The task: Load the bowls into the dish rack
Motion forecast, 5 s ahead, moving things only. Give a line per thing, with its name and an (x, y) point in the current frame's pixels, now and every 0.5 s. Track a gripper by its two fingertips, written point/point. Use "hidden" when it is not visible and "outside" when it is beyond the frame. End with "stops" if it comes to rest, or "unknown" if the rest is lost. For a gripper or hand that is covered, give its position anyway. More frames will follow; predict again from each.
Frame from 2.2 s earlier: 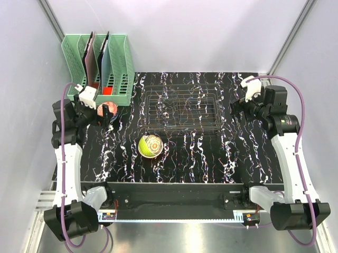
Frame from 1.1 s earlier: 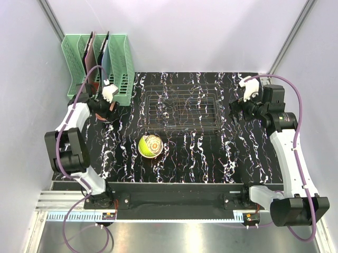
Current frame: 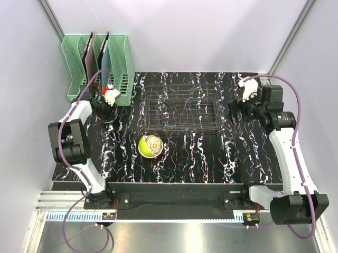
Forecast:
orange patterned bowl with blue zigzag exterior: (106, 110) (103, 110) (102, 111) (104, 113) (106, 114) (107, 114) (107, 114) (108, 112) (119, 103) (149, 106) (166, 108)
robot's left gripper: (110, 115)/(114, 118) (112, 117)/(112, 117) (111, 118)/(112, 118) (112, 120)/(114, 121) (114, 121)/(115, 122) (114, 121)/(115, 122) (115, 121)/(115, 122) (115, 119)/(115, 120) (125, 110)/(125, 110) (156, 123)/(156, 123) (169, 125)/(169, 125)
robot's right gripper: (228, 116)/(244, 107) (227, 116)/(244, 108) (227, 116)/(243, 108) (226, 116)/(242, 108) (225, 116)/(241, 108) (225, 116)/(241, 108) (224, 116)/(240, 108) (222, 117)/(236, 110) (212, 99)/(224, 96) (201, 91)/(204, 96) (183, 98)/(186, 104)

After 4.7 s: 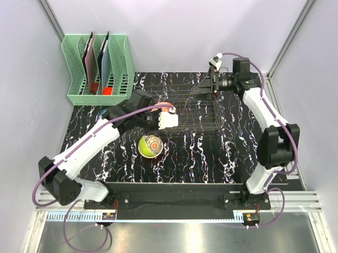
orange patterned bowl with blue zigzag exterior: (163, 111) (170, 105) (170, 105) (170, 104) (170, 104) (169, 101) (168, 100) (168, 98) (167, 96) stops
robot's left gripper: (164, 126)/(164, 127) (171, 122)/(171, 122) (173, 122)/(173, 122) (173, 121)/(173, 122) (173, 121)/(173, 121) (171, 117)/(172, 118) (171, 116)/(171, 117) (171, 113)/(171, 114) (172, 112)/(172, 112) (173, 110)/(173, 111) (173, 109)/(173, 109)
robot's right gripper: (192, 93)/(194, 98) (181, 101)/(183, 107) (173, 107)/(174, 114) (174, 107)/(174, 113) (174, 106)/(175, 113) (178, 100)/(178, 107) (178, 98)/(178, 106) (175, 97)/(174, 105) (174, 96)/(173, 104) (173, 96)/(173, 103) (173, 95)/(173, 100)

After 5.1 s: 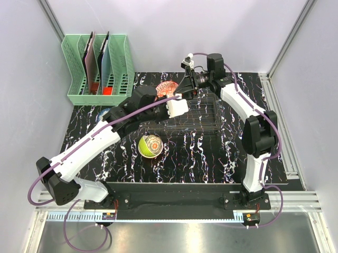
orange patterned bowl with blue zigzag exterior: (167, 93) (167, 93) (170, 93) (176, 89) (180, 81) hidden hidden hidden hidden hidden hidden
robot's left gripper: (173, 109)/(173, 109) (172, 104)/(175, 113) (164, 94)/(172, 114) (139, 77)/(153, 94) (122, 97)/(136, 110) (124, 107)/(137, 120) (110, 110)/(125, 120) (107, 112)/(122, 120) (108, 115)/(122, 123) (108, 117)/(121, 126) (108, 120)/(121, 129)
robot's right gripper: (173, 95)/(173, 100) (173, 96)/(173, 101) (176, 95)/(175, 101) (180, 88)/(181, 93) (185, 83)/(192, 83) (189, 93)/(197, 85) (181, 101)/(184, 90) (181, 95)/(184, 84) (174, 96)/(176, 84) (171, 100)/(172, 89) (170, 100)/(172, 86)

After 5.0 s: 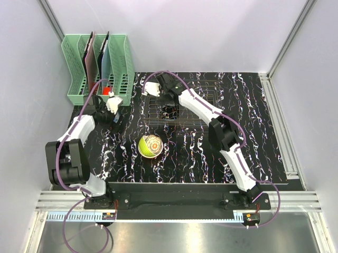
blue and white floral bowl: (109, 118) (108, 118) (107, 118) (106, 119) (117, 112) (129, 105) (160, 117) (176, 120) (176, 122) (177, 124) (178, 116)
robot's left gripper: (108, 120)/(121, 129) (112, 125)/(119, 131) (113, 126)/(116, 128) (113, 123)/(113, 123) (124, 125)/(124, 125) (135, 119)/(135, 119) (164, 132)/(164, 132) (173, 130)/(173, 130) (173, 131)/(173, 131) (176, 134)/(176, 134) (178, 128)/(178, 128)
robot's right gripper: (170, 100)/(172, 86) (170, 96)/(173, 83) (175, 89)/(181, 74) (179, 93)/(188, 79) (178, 100)/(190, 89) (178, 94)/(188, 89) (178, 95)/(181, 94) (181, 105)/(183, 106) (188, 107)/(188, 106) (189, 113)/(187, 113) (190, 116)/(188, 118)

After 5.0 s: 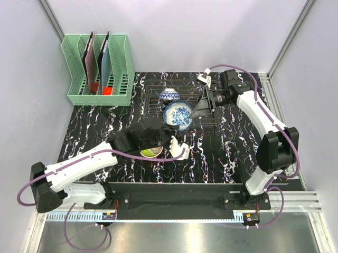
blue and white floral bowl: (178, 116) (179, 115) (180, 115) (180, 115) (180, 116) (171, 111) (104, 138) (65, 137) (84, 130) (85, 141) (82, 138)
robot's left gripper: (178, 128)/(178, 128) (180, 127)/(180, 127) (180, 128)/(180, 128) (180, 127)/(180, 127) (183, 119)/(181, 132) (159, 93)/(163, 114) (121, 99)/(133, 115) (128, 104)/(140, 118) (124, 107)/(137, 118) (99, 112)/(116, 118) (74, 131)/(93, 131)
robot's right gripper: (190, 116)/(188, 118) (190, 113)/(188, 114) (188, 111)/(186, 113) (188, 111)/(187, 112) (188, 112)/(186, 113) (187, 112)/(187, 113) (192, 98)/(192, 98) (199, 100)/(199, 100) (201, 97)/(201, 97) (198, 98)/(204, 95) (196, 98)/(205, 93)

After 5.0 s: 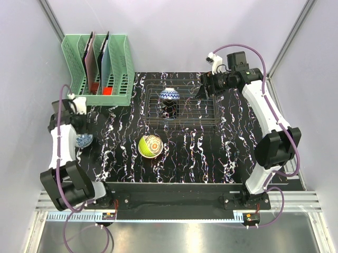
blue and white floral bowl: (82, 138) (81, 137) (81, 137) (91, 135) (102, 133) (130, 122) (158, 116) (168, 116) (169, 112) (169, 111) (170, 110)
robot's left gripper: (76, 129)/(95, 130) (67, 140)/(85, 138) (69, 142)/(85, 139) (79, 138)/(79, 138) (90, 134)/(90, 134) (128, 109)/(128, 109) (162, 110)/(162, 110) (168, 108)/(168, 108) (168, 102)/(168, 102) stops
robot's right gripper: (196, 98)/(206, 94) (196, 98)/(205, 93) (195, 97)/(205, 93) (195, 97)/(205, 93) (192, 98)/(199, 94) (186, 98)/(188, 101) (185, 98)/(185, 103) (180, 104)/(180, 110) (177, 107)/(177, 114) stops

